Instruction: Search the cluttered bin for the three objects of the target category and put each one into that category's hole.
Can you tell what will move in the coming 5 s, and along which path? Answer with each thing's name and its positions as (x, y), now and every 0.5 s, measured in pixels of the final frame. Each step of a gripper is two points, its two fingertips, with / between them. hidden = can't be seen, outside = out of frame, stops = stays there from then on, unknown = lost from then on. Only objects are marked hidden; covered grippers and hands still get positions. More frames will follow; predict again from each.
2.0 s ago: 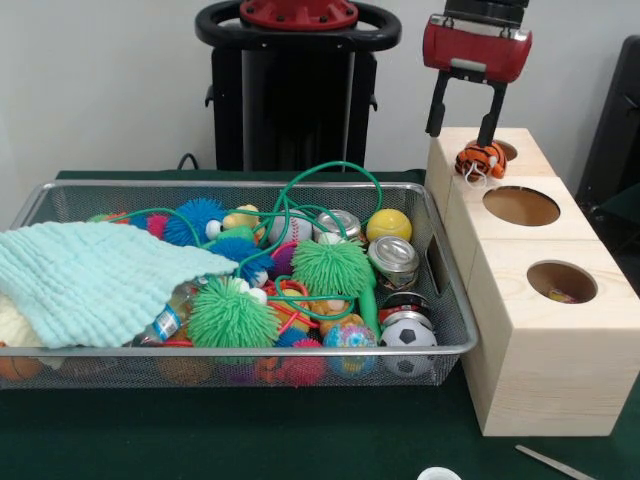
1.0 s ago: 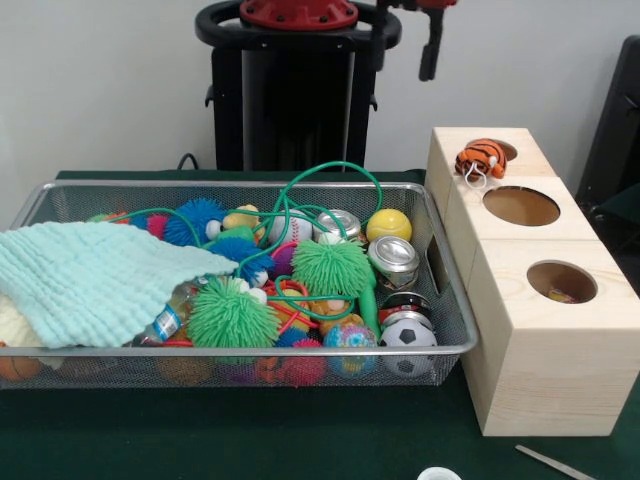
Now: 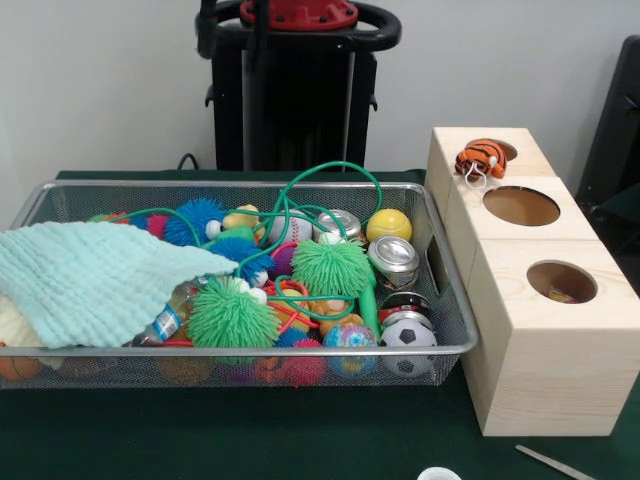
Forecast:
orange striped plush tiger: (481, 158) (481, 158) (481, 158) (481, 158) (481, 158) (481, 158) (487, 158) (491, 157) stops
gripper: (231, 74)/(195, 61) (212, 142)/(177, 127) (283, 182)/(245, 169) (420, 169)/(382, 159) (442, 167)/(406, 159) (416, 187)/(382, 178) (446, 178)/(412, 169) (456, 156)/(423, 146) (453, 139)/(419, 130) (435, 136)/(400, 126) (459, 130)/(422, 121)

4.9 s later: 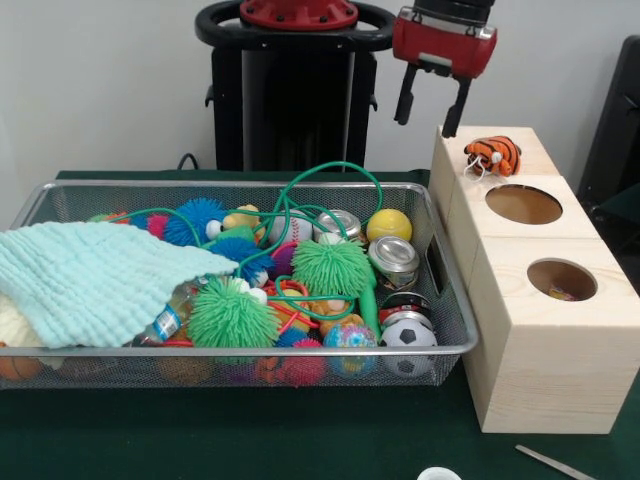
orange striped plush tiger: (494, 156) (494, 156) (494, 156) (494, 156) (494, 156) (494, 156) (493, 155) (493, 155) (494, 155) (499, 146) (500, 143)
gripper: (438, 132)/(403, 123) (491, 131)/(454, 123) (506, 152)/(468, 144) (497, 166)/(460, 157) (492, 179)/(456, 169) (488, 180)/(453, 170) (483, 170)/(449, 160) (486, 178)/(452, 169) (493, 182)/(459, 174) (503, 172)/(469, 164) (525, 131)/(491, 125)

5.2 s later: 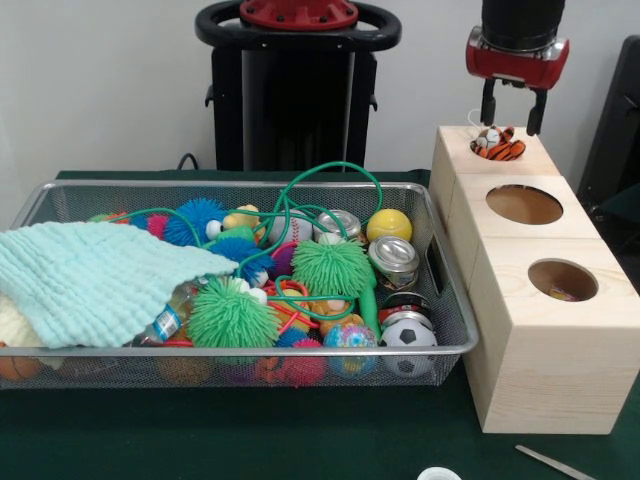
gripper: (522, 131)/(489, 124) (514, 133)/(480, 126) (492, 131)/(489, 130) (473, 144)/(473, 144) (471, 142)/(471, 142) (503, 120)/(503, 120) (488, 141)/(488, 141) (473, 153)/(473, 153) (473, 151)/(473, 151) (450, 114)/(450, 114) (328, 120)/(328, 120)

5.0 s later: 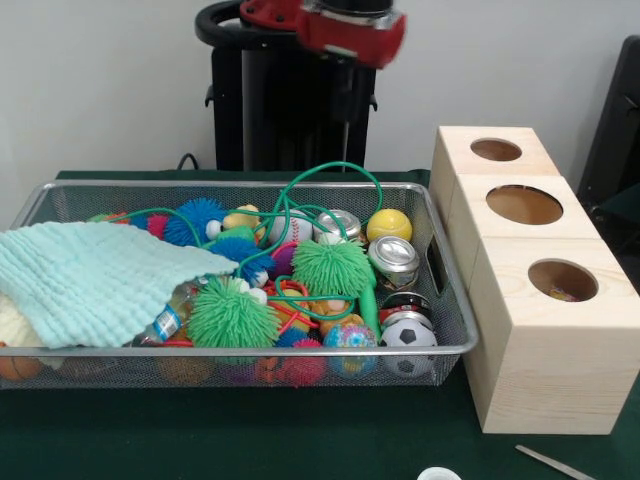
gripper: (328, 120)/(328, 120) (171, 179)/(171, 179) (163, 235)/(163, 235) (258, 242)/(250, 240) (316, 219)/(269, 209) (340, 209)/(299, 203) (326, 238)/(289, 234) (336, 284)/(301, 283) (364, 287)/(329, 287) (366, 266)/(331, 266) (341, 263)/(341, 263)

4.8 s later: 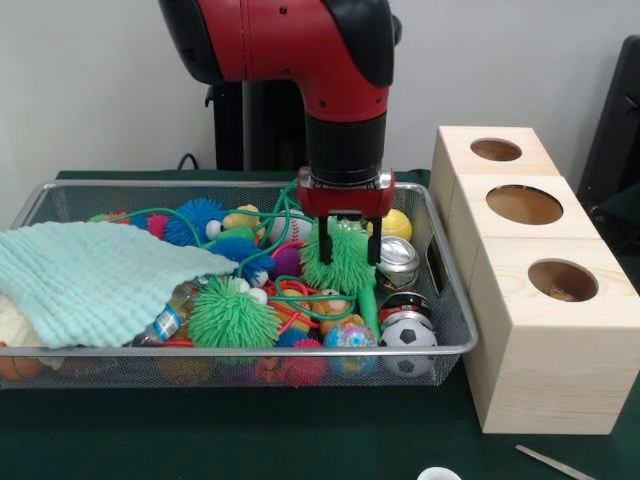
green spiky puffer ball: (339, 258) (336, 257) (318, 244) (232, 154) (181, 126) (198, 163) (191, 198) (170, 217) (155, 230) stops
gripper: (364, 263)/(329, 263) (337, 266)/(337, 266) (315, 253)/(315, 253) (221, 154)/(221, 154) (157, 118)/(157, 118) (180, 156)/(180, 156) (178, 192)/(178, 192) (170, 209)/(144, 208) (178, 206)/(139, 205) (252, 215)/(210, 216) (391, 282)/(348, 288)

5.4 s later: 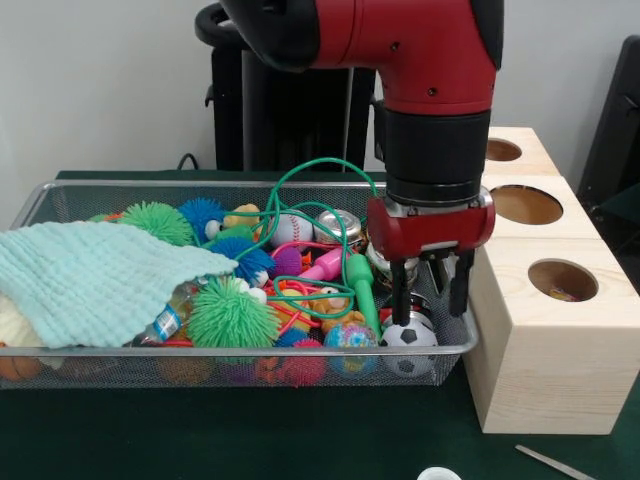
gripper: (447, 315)/(407, 324) (389, 313)/(349, 319) (323, 303)/(282, 306) (333, 301)/(294, 304) (338, 284)/(303, 289) (349, 284)/(315, 289) (362, 289)/(329, 295) (355, 289)/(323, 295) (340, 290)/(307, 295) (339, 296)/(306, 302) (342, 309)/(309, 315)

